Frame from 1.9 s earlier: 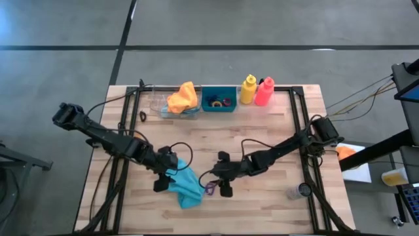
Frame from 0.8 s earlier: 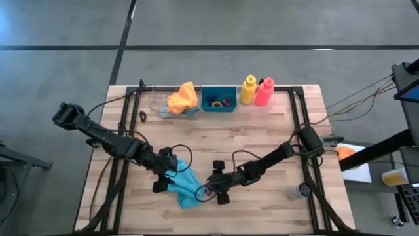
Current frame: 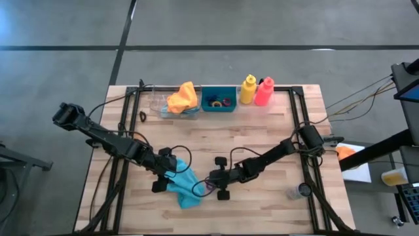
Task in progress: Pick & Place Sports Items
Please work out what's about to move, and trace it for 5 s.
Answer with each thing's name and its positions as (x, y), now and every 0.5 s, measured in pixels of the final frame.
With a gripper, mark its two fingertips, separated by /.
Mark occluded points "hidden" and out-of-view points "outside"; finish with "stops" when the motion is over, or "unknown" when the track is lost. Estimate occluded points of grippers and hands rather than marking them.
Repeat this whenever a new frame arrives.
purple ring: (209, 187) (217, 157) hidden hidden hidden (217, 104) stops
robot's left gripper: (175, 171)/(173, 183) (177, 171)/(173, 183) (177, 168)/(172, 181) (177, 160)/(174, 171) (169, 158)/(168, 166) (152, 139)/(155, 146) (138, 134)/(143, 140) (139, 127)/(144, 132) (138, 136)/(142, 141) stops
robot's right gripper: (212, 180)/(212, 179) (217, 158)/(217, 158) (228, 107)/(228, 107) (221, 98)/(222, 96) (216, 103)/(222, 94) (208, 124)/(212, 111) (203, 139)/(206, 124) (203, 145)/(205, 130) (205, 146)/(207, 132) (205, 147)/(207, 132) (205, 150)/(206, 135)

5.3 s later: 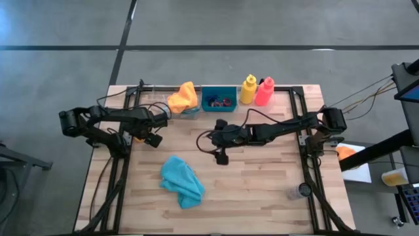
orange ring: (139, 137) (141, 137) (146, 138) (148, 139) (148, 138) (167, 136) (187, 137) (193, 147) stops
robot's left gripper: (139, 138)/(144, 142) (142, 141)/(148, 144) (151, 142)/(156, 146) (153, 141)/(158, 145) (155, 141)/(155, 141) (167, 133)/(167, 133) (185, 143)/(185, 143) (189, 151)/(189, 151) stops
robot's right gripper: (205, 152)/(206, 137) (206, 153)/(205, 138) (206, 153)/(205, 138) (206, 153)/(205, 138) (206, 153)/(205, 138) (206, 158)/(204, 143) (199, 157)/(197, 141) (196, 152)/(196, 136) (196, 147)/(196, 143) stops

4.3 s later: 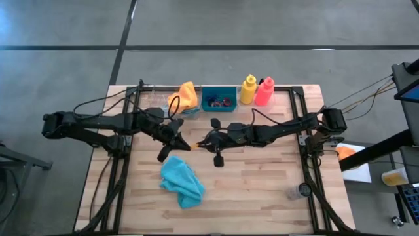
orange ring: (194, 146) (195, 145) (196, 145) (200, 137) (218, 104) (221, 95) (221, 93) (219, 96) (218, 99) hidden hidden
robot's left gripper: (190, 150)/(190, 150) (190, 149)/(190, 149) (193, 142)/(192, 145) (193, 134)/(192, 145) (188, 118)/(190, 135) (178, 113)/(182, 128) (177, 113)/(180, 128) (176, 113)/(179, 128) (174, 115)/(178, 129) (153, 119)/(159, 131) (136, 119)/(144, 130)
robot's right gripper: (197, 145)/(197, 145) (197, 146)/(197, 146) (197, 146)/(197, 146) (201, 145)/(201, 145) (222, 101)/(222, 101) (226, 94)/(226, 94) (223, 93)/(223, 93) (222, 96)/(223, 95) (218, 101)/(222, 93) (212, 108)/(215, 97) (209, 115)/(211, 104)

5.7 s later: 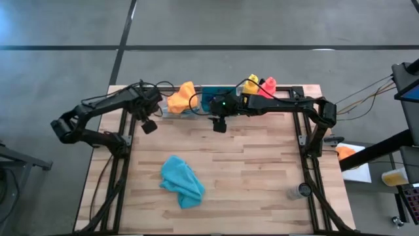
robot's left gripper: (140, 115)/(147, 126) (138, 115)/(146, 125) (138, 117)/(146, 126) (139, 118)/(147, 127) (139, 117)/(147, 127) (142, 106)/(151, 115) (139, 108)/(145, 120) (136, 110)/(133, 123) (142, 112)/(139, 125) (144, 115)/(143, 128) (142, 117)/(144, 129)

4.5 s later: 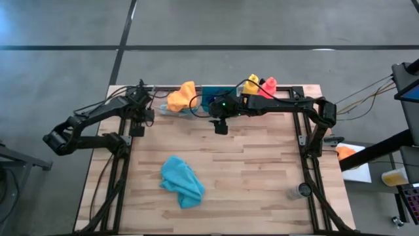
robot's left gripper: (143, 115)/(143, 128) (142, 117)/(144, 129) (143, 117)/(146, 128) (143, 118)/(147, 129) (141, 119)/(141, 131) (141, 120)/(141, 132) (142, 119)/(141, 132) (145, 119)/(143, 132) (145, 126)/(144, 138) (144, 125)/(143, 133) (142, 128)/(142, 129)

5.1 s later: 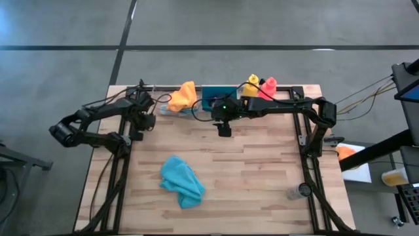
black ring: hidden hidden (192, 138) (194, 149) (195, 149) stops
robot's left gripper: (142, 127)/(142, 128) (148, 129)/(148, 129) (190, 141)/(189, 142) (193, 153)/(193, 153) (194, 152)/(193, 153) stops
robot's right gripper: (213, 124)/(213, 114) (213, 131)/(211, 120) (207, 138)/(203, 127) (203, 145)/(199, 133) (198, 148)/(194, 136) (196, 145)/(196, 144) (196, 144)/(196, 144) (196, 144)/(196, 143) (195, 146)/(191, 136) (193, 145)/(192, 141) (193, 143)/(193, 142)

